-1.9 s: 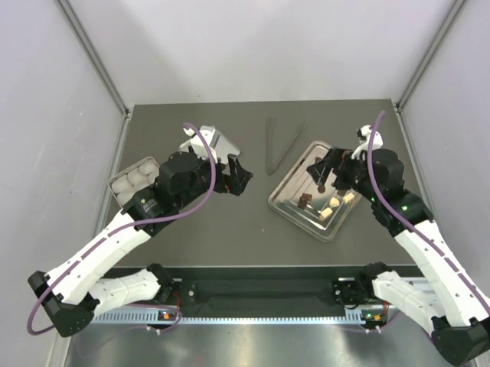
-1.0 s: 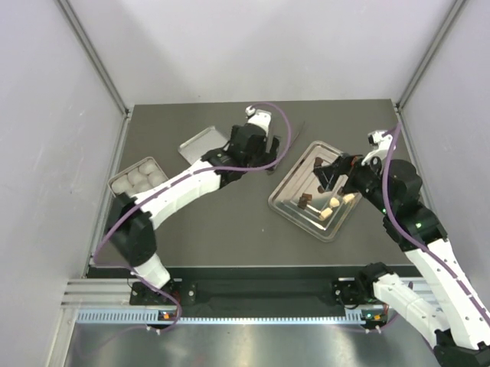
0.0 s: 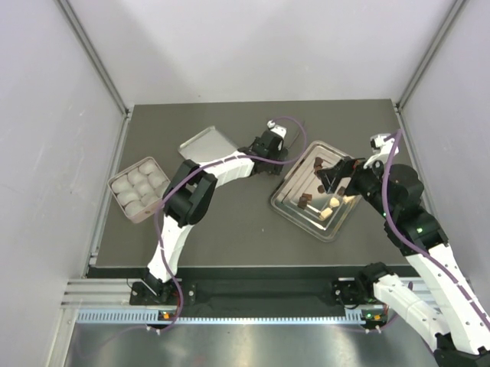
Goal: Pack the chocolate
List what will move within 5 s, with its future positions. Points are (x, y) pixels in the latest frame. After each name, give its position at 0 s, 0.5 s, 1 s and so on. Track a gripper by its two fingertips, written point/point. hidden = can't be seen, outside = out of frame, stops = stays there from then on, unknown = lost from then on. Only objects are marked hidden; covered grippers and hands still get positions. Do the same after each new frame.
metal tongs: (283, 145) (271, 152) (255, 166) (251, 182) (250, 185) (250, 185) (251, 183) (251, 182) (251, 181) (249, 178) (254, 171)
robot's left gripper: (260, 161)/(277, 167) (258, 168)/(266, 171) (238, 185)/(248, 187) (229, 204)/(245, 208) (234, 189)/(254, 195) (235, 189)/(254, 196) (236, 186)/(255, 193) (236, 183)/(257, 191) (239, 182)/(257, 188) (236, 175)/(251, 181) (234, 169)/(248, 174)
robot's right gripper: (319, 170)/(345, 167) (320, 170)/(346, 167) (322, 171)/(349, 168) (323, 172)/(349, 169) (323, 173)/(350, 170) (327, 172)/(354, 170) stops

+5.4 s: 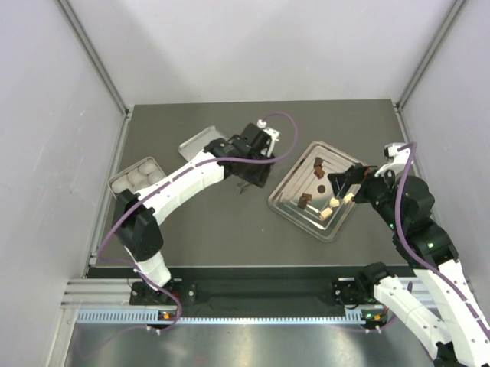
metal tongs: (257, 165) (274, 185) (285, 202) (287, 208) (287, 208) (268, 182) (214, 164) (142, 159) (143, 165) stops
robot's left gripper: (252, 177)/(264, 183) (276, 202)/(288, 211) (279, 206)/(291, 214) (279, 208)/(290, 215) (279, 209)/(287, 214) (271, 197)/(279, 201) (176, 152)/(184, 149) (142, 166)/(149, 162) (143, 174)/(150, 170) stops
robot's right gripper: (330, 174)/(358, 173) (335, 174)/(363, 174) (339, 172)/(368, 173) (339, 172)/(368, 173) (338, 172)/(368, 173) (339, 173)/(368, 173) (336, 177)/(364, 177) stops

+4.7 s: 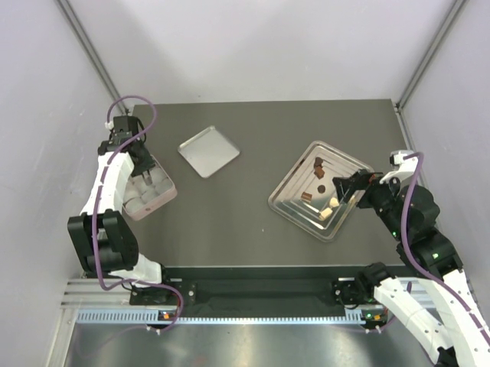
metal tongs: (144, 167) (145, 168) (145, 168) (207, 156) (267, 187) (288, 203) (290, 209) (293, 204) (283, 192) (220, 156) (159, 172)
robot's left gripper: (142, 173)/(149, 169) (144, 175)/(152, 171) (144, 176)/(155, 171) (196, 152)/(208, 151) (262, 189)/(274, 194) (279, 202)/(293, 211) (281, 208)/(294, 215) (286, 205)/(295, 211) (279, 196)/(287, 201) (205, 156)/(214, 156) (158, 178)/(167, 175)
robot's right gripper: (335, 177)/(363, 177) (335, 177)/(364, 177) (335, 177)/(364, 177) (336, 177)/(365, 177) (344, 173)/(373, 174) (346, 173)/(376, 175) (346, 174)/(376, 176) (347, 174)/(377, 176) (348, 175)/(378, 176) (347, 176)/(377, 178) (345, 177)/(375, 179)

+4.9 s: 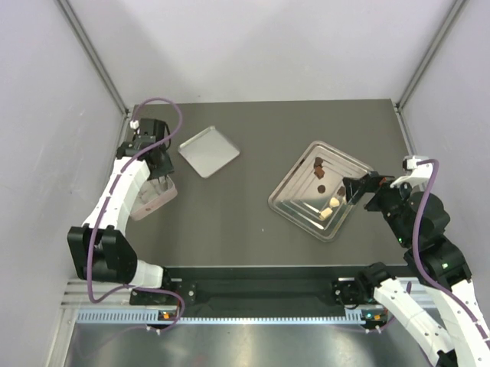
metal tongs: (158, 171) (159, 178) (157, 177) (158, 180) (167, 173) (224, 191) (282, 209) (301, 215) (303, 221) (304, 222) (292, 192)
robot's left gripper: (158, 176)/(167, 173) (156, 182)/(165, 179) (153, 183)/(162, 180) (153, 190)/(165, 186) (159, 172)/(171, 168) (234, 175)/(246, 177) (284, 212)/(295, 220) (297, 214)/(307, 223) (298, 220)/(308, 228) (300, 222)/(307, 228) (289, 199)/(296, 202)

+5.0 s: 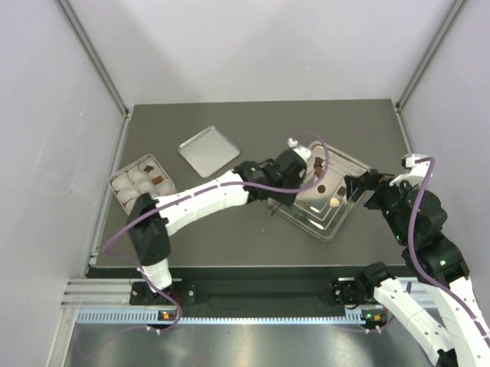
metal tongs: (291, 189) (199, 161) (164, 183) (161, 191) (161, 192) (161, 191) (207, 184) (259, 186) (305, 209) (310, 212) (312, 214)
robot's left gripper: (286, 195)/(293, 198) (200, 162)/(208, 161) (168, 187)/(176, 184) (161, 194)/(169, 191) (159, 200)/(169, 196) (160, 196)/(171, 192) (188, 180)/(199, 178) (255, 190)/(265, 192) (301, 212)/(311, 218) (305, 214)/(315, 220) (306, 215)/(315, 221)

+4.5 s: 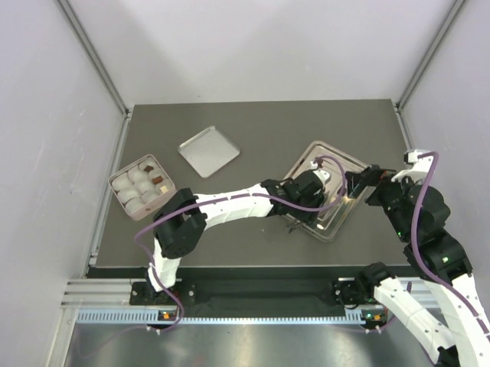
metal tongs: (311, 212) (312, 214) (313, 217) (313, 217) (299, 203) (247, 165) (196, 168) (145, 173) (141, 176) (139, 182) (141, 185)
white heart-shaped chocolate: (335, 202) (335, 202) (335, 202) (334, 201) (317, 182) (260, 137) hidden hidden hidden hidden hidden
robot's left gripper: (305, 214)/(315, 220) (306, 215)/(316, 221) (308, 218)/(317, 224) (309, 219)/(316, 224) (305, 211)/(312, 215) (252, 168)/(260, 168) (159, 159)/(166, 155) (144, 173)/(151, 168) (138, 181)/(145, 177) (139, 185)/(145, 181) (139, 190)/(147, 185)
robot's right gripper: (348, 171)/(378, 174) (348, 172)/(379, 175) (348, 172)/(378, 175) (348, 172)/(379, 175) (348, 172)/(378, 175) (347, 176)/(376, 178) (343, 180)/(372, 181) stops

